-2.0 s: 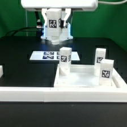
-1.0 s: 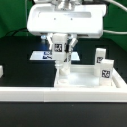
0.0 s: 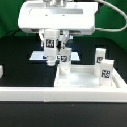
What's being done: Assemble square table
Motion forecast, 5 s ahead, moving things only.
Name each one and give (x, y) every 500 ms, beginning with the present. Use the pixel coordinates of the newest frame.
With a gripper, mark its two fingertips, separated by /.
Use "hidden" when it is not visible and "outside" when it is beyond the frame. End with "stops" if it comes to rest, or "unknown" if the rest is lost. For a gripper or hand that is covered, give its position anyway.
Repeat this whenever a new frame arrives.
white tagged table leg: (52, 47) (58, 57) (67, 63) (66, 65) (62, 66) (63, 63) (61, 65) (63, 66) (63, 65) (65, 67) (66, 69)
white tagged table leg: (100, 61) (100, 61) (100, 61) (100, 61) (98, 61) (97, 61) (97, 61) (97, 61) (96, 61) (98, 61) (100, 61)
white tagged table leg: (106, 73) (106, 73) (106, 73) (106, 73) (104, 73) (105, 73) (105, 73) (105, 73) (107, 73) (108, 73) (110, 73)
gripper: (46, 48)/(57, 48) (54, 60)/(65, 59) (64, 66)/(75, 65) (61, 66)/(72, 66) (57, 68)/(68, 68) (58, 65)/(69, 65) (56, 66)/(66, 66) (58, 67)/(68, 67) (58, 67)/(69, 67) (59, 67)/(69, 67) (62, 69)/(73, 69)

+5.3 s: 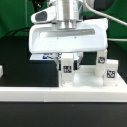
white tagged table leg: (67, 70) (67, 71) (67, 72) (67, 72) (67, 72) (67, 72) (67, 72) (71, 72) (73, 73) (72, 73) (72, 72)
gripper: (63, 71)/(74, 70) (63, 70)/(74, 70) (56, 70)/(81, 70) (56, 70)/(81, 70) (56, 70)/(81, 70) (55, 57)/(80, 56) (58, 60)/(82, 59) (68, 66)/(93, 67) (69, 68)/(83, 69) (68, 68)/(82, 69) (61, 67)/(71, 69)

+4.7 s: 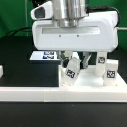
white tagged table leg: (72, 72) (72, 72) (71, 72) (68, 72) (68, 72) (68, 72) (63, 71) (67, 72) stops
white square tabletop: (88, 77) (88, 77) (88, 77) (88, 77) (88, 77) (88, 77) (85, 76) (88, 77) stops
white tagged table leg: (111, 73) (111, 73) (111, 73) (111, 73) (111, 73) (111, 73) (107, 73) (111, 73) stops
gripper: (68, 68)/(81, 69) (59, 68)/(67, 71) (64, 69)/(68, 72) (59, 66)/(71, 71) (55, 63)/(77, 65) (50, 67)/(75, 65) (57, 66)/(68, 66) (59, 67)/(68, 68) (61, 65)/(62, 68) (62, 64)/(62, 70) (60, 65)/(77, 69)

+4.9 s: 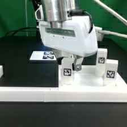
gripper: (61, 65)/(76, 70) (54, 67)/(78, 69) (61, 67)/(71, 69) (64, 67)/(68, 70) (68, 66)/(65, 70) (69, 67)/(78, 73) (59, 69)/(81, 71) (64, 70)/(74, 72) (65, 70)/(72, 72) (69, 70)/(68, 73) (62, 68)/(75, 72)

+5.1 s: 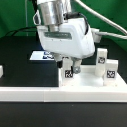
white tagged table leg: (69, 74) (69, 74) (68, 74) (67, 74) (67, 74) (66, 74) (66, 74) (65, 74) (61, 73) (62, 72) (62, 72)
white square tabletop: (88, 77) (88, 77) (88, 77) (88, 77) (87, 77) (85, 77) (85, 77) (85, 77) (82, 76) (83, 75) (83, 74)
white tagged table leg: (67, 61) (67, 61) (67, 61) (67, 61) hidden hidden (64, 61) (64, 60) (62, 60) hidden hidden
white tagged table leg: (101, 61) (101, 61) (101, 61) (101, 61) (100, 61) (99, 61) (99, 61) (98, 61) (97, 60) (100, 58) (101, 56)
white tagged table leg: (111, 73) (111, 73) (111, 73) (111, 73) (109, 73) (108, 73) (108, 73) (107, 73) (104, 73) stops
gripper: (61, 68)/(75, 72) (56, 71)/(80, 71) (60, 72)/(76, 72) (64, 71)/(72, 73) (66, 71)/(67, 75) (65, 69)/(71, 76) (56, 70)/(73, 73) (50, 73)/(74, 71) (56, 72)/(67, 72) (60, 70)/(69, 73) (58, 69)/(67, 73)

